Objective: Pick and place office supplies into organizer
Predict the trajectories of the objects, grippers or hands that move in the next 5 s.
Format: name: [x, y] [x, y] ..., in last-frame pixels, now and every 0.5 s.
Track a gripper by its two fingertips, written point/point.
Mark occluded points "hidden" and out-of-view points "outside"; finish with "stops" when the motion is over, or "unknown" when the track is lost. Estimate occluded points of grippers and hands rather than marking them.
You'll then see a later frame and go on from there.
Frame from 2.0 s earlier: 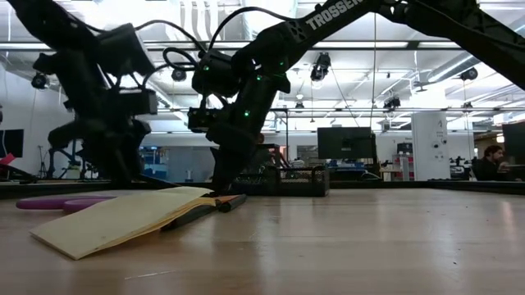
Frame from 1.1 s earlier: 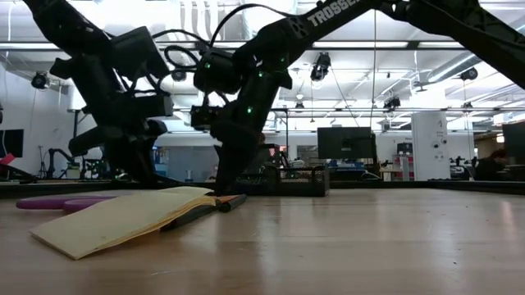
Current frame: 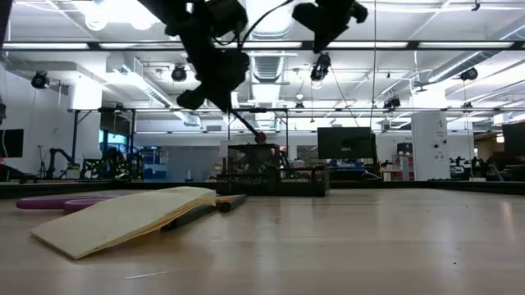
black pen: [243, 120] [242, 129] [244, 142] [246, 155] [247, 160] [247, 160] [247, 160] [247, 160] hidden [247, 160] [247, 160]
black pen: [233, 202] [233, 202] [233, 202] [233, 202] [233, 202] [233, 202] [233, 202] [241, 203] [260, 203] [291, 202] [291, 202]
robot's left gripper: [228, 108]/[227, 110] [226, 112]/[224, 113] [233, 131]/[229, 133] [221, 97]/[216, 105] [164, 110]/[167, 105] [101, 155]/[100, 149] [96, 158]/[93, 153] [107, 155]/[105, 149] [110, 156]/[108, 151] [109, 160]/[107, 155] [115, 158]/[113, 152]
robot's right gripper: [314, 54]/[314, 54] [347, 45]/[348, 45] [362, 49]/[362, 49] [357, 64]/[357, 64] [311, 113]/[311, 113] [263, 133]/[261, 134] [274, 147]/[259, 143] [250, 189]/[236, 184] [229, 196]/[224, 194] [259, 170]/[257, 170] [320, 176]/[307, 177]

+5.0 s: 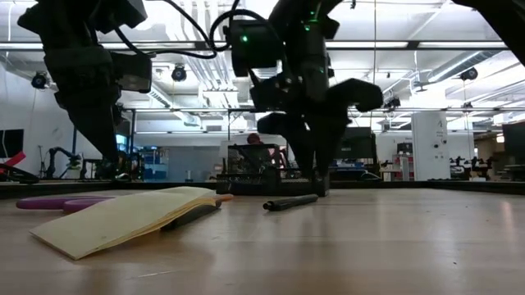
black pen: [291, 202] [291, 202] [280, 200] [271, 197] [260, 194] [254, 193] [251, 193] [249, 186] [245, 151] [242, 116] [241, 117]
robot's left gripper: [115, 158]/[113, 152] [117, 157]/[116, 150] [119, 156]/[118, 149] [153, 135]/[154, 124] [187, 155]/[185, 149] [208, 176]/[206, 174] [208, 193]/[206, 195] [213, 193]/[213, 194] [204, 135]/[204, 135] [211, 78]/[210, 79] [224, 102]/[222, 103]
robot's right gripper: [320, 176]/[307, 177] [323, 191]/[310, 189] [319, 199]/[314, 198] [319, 204]/[317, 204] [307, 212]/[305, 211] [301, 211]/[300, 210] [296, 210]/[296, 209] [294, 205]/[293, 204] [279, 117]/[279, 117] [337, 88]/[338, 88] [352, 89]/[352, 89]

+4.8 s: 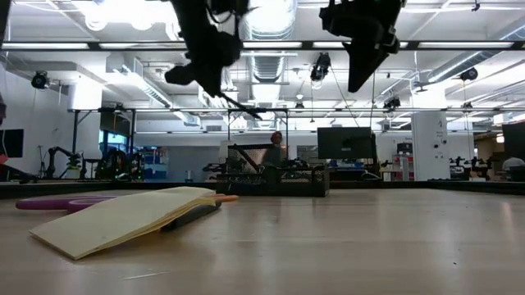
black pen: [240, 106] [244, 134] [250, 157] [248, 158] [246, 158] [246, 158] hidden hidden hidden hidden hidden
robot's left gripper: [217, 94]/[215, 96] [226, 118]/[224, 119] [239, 119]/[230, 125] [199, 107]/[196, 104] [126, 140]/[122, 133] [123, 135]/[122, 132] [90, 140]/[89, 138] [86, 139]/[85, 138] [114, 127]/[114, 124] [118, 149]/[119, 144] [120, 152]/[121, 147]
robot's right gripper: [352, 92]/[353, 92] [351, 89]/[352, 89] [351, 89]/[352, 89] [349, 91]/[350, 91] [300, 115]/[300, 115] [223, 150]/[222, 150] [230, 185]/[220, 180] [230, 185]/[228, 184] [233, 196]/[232, 195] [245, 203]/[244, 203] [248, 173]/[247, 173]

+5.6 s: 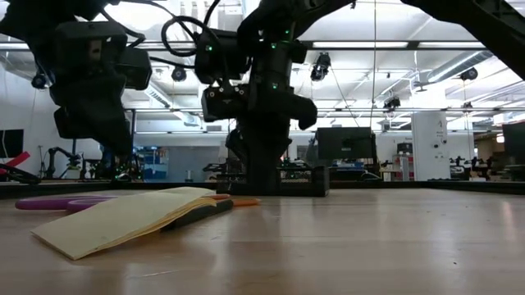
orange pencil: [185, 200] [181, 198] [175, 198] [168, 198] [166, 198] [164, 176] [178, 113] [204, 100] [225, 119] [236, 136] [238, 147]
robot's left gripper: [125, 148]/[127, 144] [132, 142]/[133, 137] [108, 155]/[106, 150] [97, 191]/[94, 189] [98, 200]/[94, 199] [90, 189]/[90, 189] [134, 94]/[134, 95] [169, 83]/[168, 84] [213, 88]/[212, 88] [217, 112]/[216, 112] [220, 104]/[217, 107]
robot's right gripper: [253, 191]/[252, 192] [265, 208]/[264, 208] [258, 209]/[257, 209] [250, 207]/[250, 207] [248, 206]/[247, 206] [243, 185]/[243, 185] [251, 99]/[251, 98] [319, 18]/[321, 18] [328, 18]/[329, 18] [330, 26]/[331, 26] [329, 36]/[330, 35]

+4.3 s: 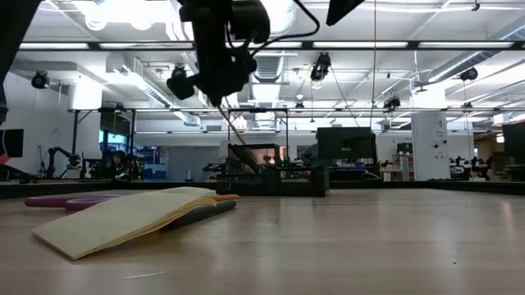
orange pencil: [235, 131] [237, 142] [239, 152] [239, 152] [239, 152] hidden hidden [239, 152] stops
robot's left gripper: [216, 105]/[215, 105] [222, 108]/[217, 110] [201, 105]/[201, 103] [122, 128]/[123, 126] [123, 102]/[124, 97] [119, 84]/[121, 79] [113, 81]/[115, 77] [117, 70]/[119, 65] [116, 88]/[118, 85] [107, 120]/[108, 118] [110, 152]/[108, 149]
robot's right gripper: [330, 24]/[331, 24] [330, 28]/[332, 27] [325, 72]/[324, 73] [263, 127]/[260, 127] [240, 169]/[236, 167] [238, 185]/[237, 185] [233, 188]/[231, 187] [240, 198]/[238, 197] [240, 199]/[240, 199] stops

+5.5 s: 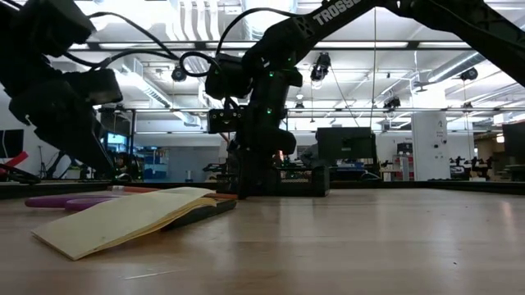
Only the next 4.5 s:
orange pencil: [175, 193] [175, 192] [175, 191] [177, 188] [180, 142] [198, 109] [218, 115] [234, 133] [251, 138] [243, 148]
robot's left gripper: [111, 170]/[109, 169] [118, 183]/[116, 183] [118, 196]/[115, 197] [124, 189]/[124, 189] [124, 145]/[124, 145] [162, 83]/[162, 83] [208, 89]/[208, 89] [223, 114]/[223, 114] [236, 116]/[235, 116] [222, 88]/[219, 90]
robot's right gripper: [240, 201]/[240, 201] [239, 201]/[239, 201] [239, 202]/[239, 202] [239, 200]/[239, 200] [265, 168]/[265, 167] [337, 106]/[338, 105] [373, 104]/[375, 104] [376, 108]/[377, 108] [378, 111]/[379, 111] [363, 110]/[365, 110]

